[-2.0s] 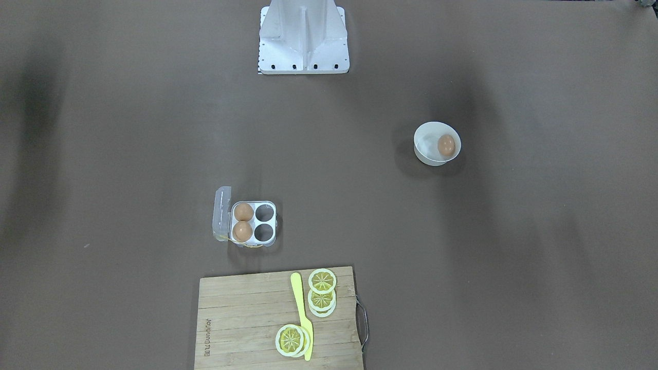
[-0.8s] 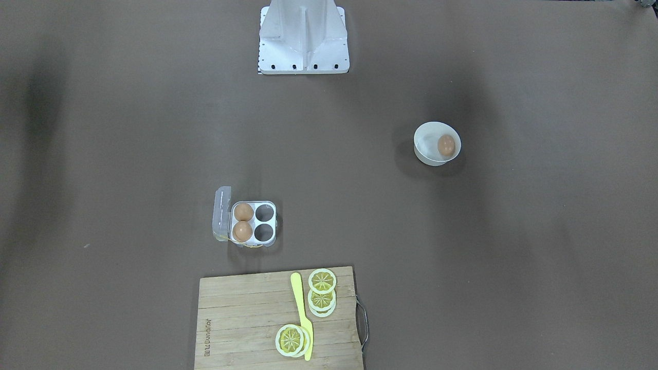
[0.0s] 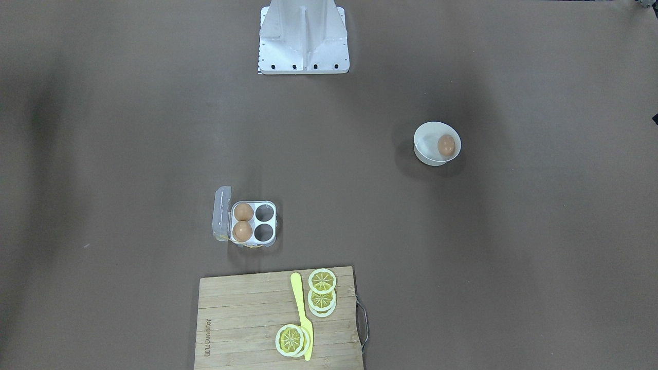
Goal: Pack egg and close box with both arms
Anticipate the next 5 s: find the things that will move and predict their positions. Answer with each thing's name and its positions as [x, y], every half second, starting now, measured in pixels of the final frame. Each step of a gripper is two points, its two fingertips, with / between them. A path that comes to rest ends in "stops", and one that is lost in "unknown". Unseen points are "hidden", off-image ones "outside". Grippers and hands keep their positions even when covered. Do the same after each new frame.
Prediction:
brown egg: [446, 145] [446, 145] [446, 145] [446, 145] [446, 145] [446, 145] [446, 145] [444, 143] [440, 141] [437, 138] [419, 146]
robot's left gripper: outside/[656, 124] outside/[654, 132] [615, 153]/[581, 142] [544, 146]/[512, 135] [477, 150]/[448, 144] [455, 152]/[427, 148] [453, 150]/[426, 145] [452, 148]/[426, 144] [449, 147]/[424, 143] [442, 146]/[427, 144] [433, 147]/[418, 143]
robot's right gripper: outside outside [40, 151]/outside [104, 160]/[60, 167] [129, 160]/[85, 166] [142, 161]/[98, 167] [159, 161]/[116, 166] [168, 160]/[126, 165] stops

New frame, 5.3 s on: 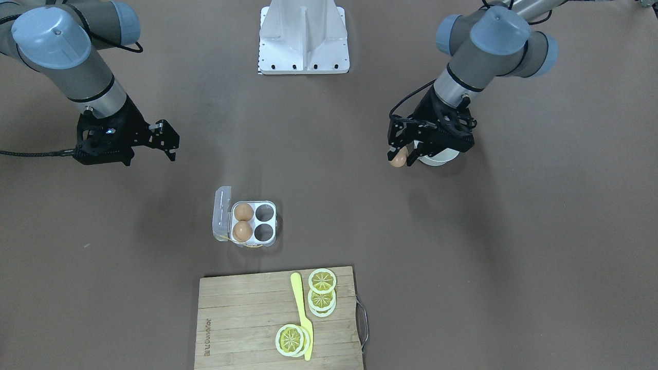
brown egg: [399, 157] [352, 178] [306, 200] [276, 209] [264, 207] [262, 208] stops
robot's left gripper: [408, 164]/[391, 159] [364, 195]/[347, 187] [310, 219]/[293, 209] [282, 218]/[266, 208] [270, 214]/[254, 204] [266, 216]/[250, 206] [266, 219]/[250, 210] [267, 219]/[250, 209] [274, 218]/[241, 198] [295, 222]/[275, 209] [383, 230]/[383, 230]
robot's right gripper: [173, 160]/[131, 165] [172, 167]/[130, 171] [162, 175]/[119, 180] [154, 178]/[111, 185] [153, 179]/[109, 186] [153, 179]/[110, 186] [153, 179]/[110, 186] [153, 179]/[110, 186] [154, 179]/[110, 185] [155, 191]/[126, 195] [161, 203]/[161, 203]

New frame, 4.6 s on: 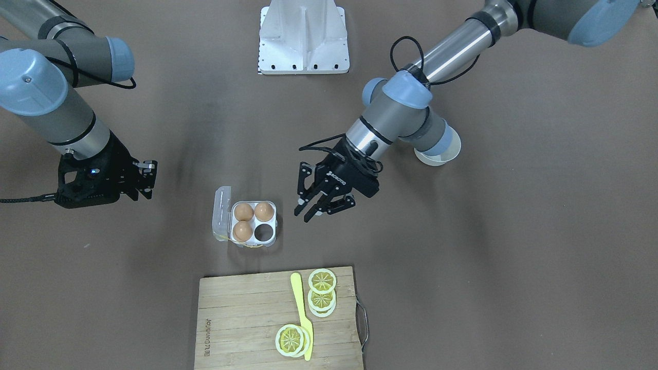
robot's left gripper: [306, 222]/[294, 214] [414, 230]/[414, 230] [480, 224]/[480, 224] [492, 219]/[492, 219] [497, 217]/[497, 217] [567, 215]/[566, 214] outside/[649, 203] outside outside outside outside
robot's right gripper: [154, 196]/[134, 199] [174, 199]/[174, 199] [236, 187]/[236, 187] [260, 194]/[260, 194] [212, 208]/[212, 208] [111, 228]/[110, 228] [22, 230]/outside outside outside outside outside

